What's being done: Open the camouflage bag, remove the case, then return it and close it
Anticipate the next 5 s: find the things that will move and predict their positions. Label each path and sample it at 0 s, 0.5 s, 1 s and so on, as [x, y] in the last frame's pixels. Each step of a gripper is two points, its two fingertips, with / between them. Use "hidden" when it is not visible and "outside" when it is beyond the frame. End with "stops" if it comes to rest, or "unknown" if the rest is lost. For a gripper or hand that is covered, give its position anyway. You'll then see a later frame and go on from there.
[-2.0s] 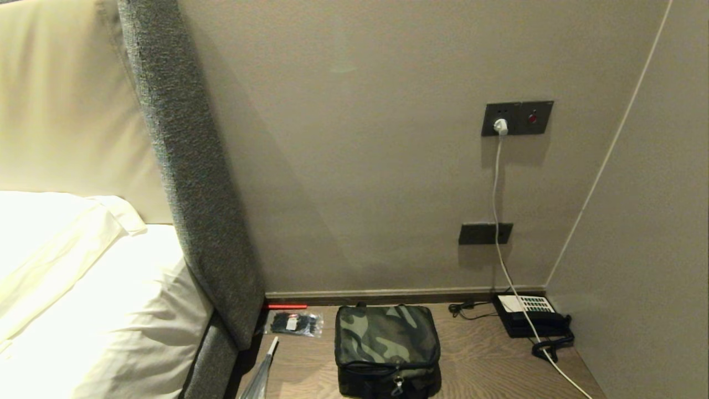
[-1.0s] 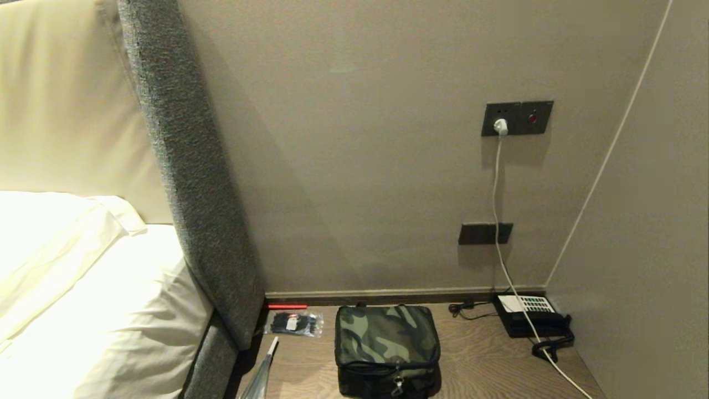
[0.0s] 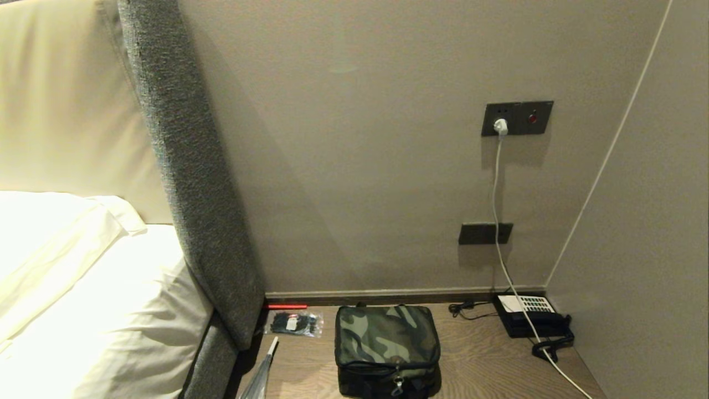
camouflage bag: [388, 351] [388, 351] [388, 351] [388, 351] [388, 351] [388, 351] [388, 351] [388, 351] [388, 351] [388, 345] [388, 335]

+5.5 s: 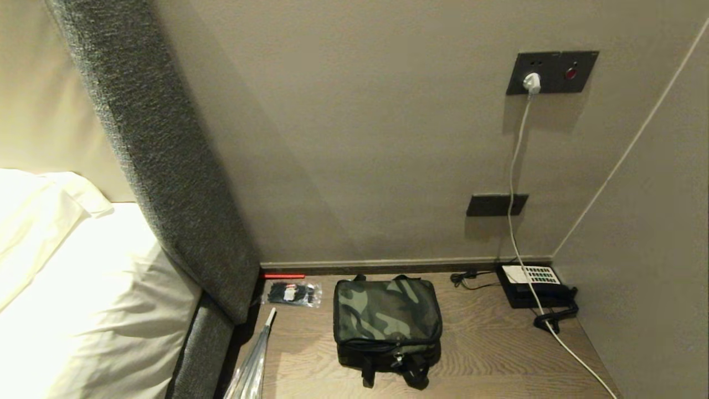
camouflage bag: [388, 325] [388, 309] [388, 294] [389, 280] [391, 266] [392, 252] [395, 241] [398, 231] [400, 223] stops

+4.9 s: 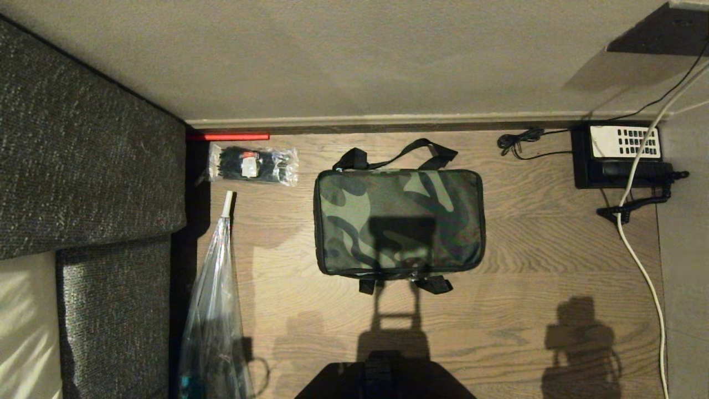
robot's right gripper: outside [473, 236]/[473, 235] [601, 298]/[602, 298] [494, 275]/[495, 275] [414, 301]/[417, 301] [383, 316]/[408, 313] [386, 302]/[418, 289] [386, 277]/[420, 262] [384, 279]/[418, 265] [391, 274]/[409, 268] [400, 275]/[401, 275]

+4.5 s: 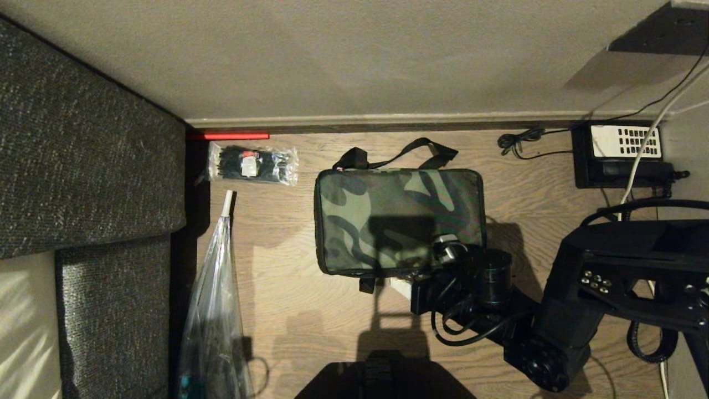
robot's right gripper: [391, 275]/[410, 269] [400, 275]/[400, 274] [404, 277]/[405, 276] [420, 275]/[420, 275] [431, 279]/[432, 279] [452, 265]/[453, 265] [461, 266]/[462, 266] [470, 272]/[471, 272] [491, 278]/[492, 278] [504, 273]/[505, 273] [511, 269]/[512, 269]

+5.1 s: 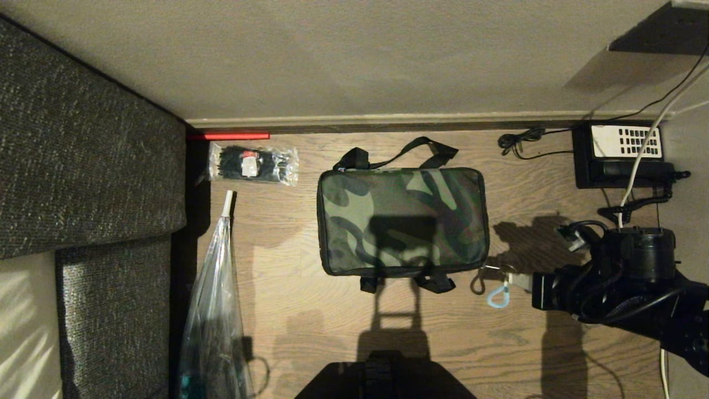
robot's right gripper: [513, 269]/[513, 269] [517, 262]/[518, 262] [513, 245]/[514, 245] [508, 232]/[508, 232] [505, 218]/[506, 218] [502, 204]/[503, 204] [495, 189]/[495, 189] [488, 176]/[488, 176] [488, 168]/[488, 168] [491, 159]/[491, 159] [490, 151]/[490, 151]

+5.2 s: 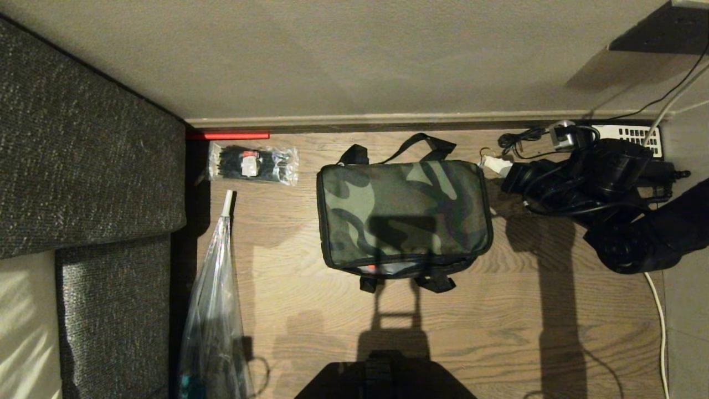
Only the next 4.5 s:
robot's right gripper: [489, 151]/[490, 151] [481, 161]/[496, 160] [482, 184]/[505, 181] [490, 199]/[512, 202] [463, 224]/[485, 229] [446, 225]/[473, 227] [442, 218]/[467, 228] [445, 168]/[459, 201] [468, 113]/[471, 159] [493, 82]/[490, 131]

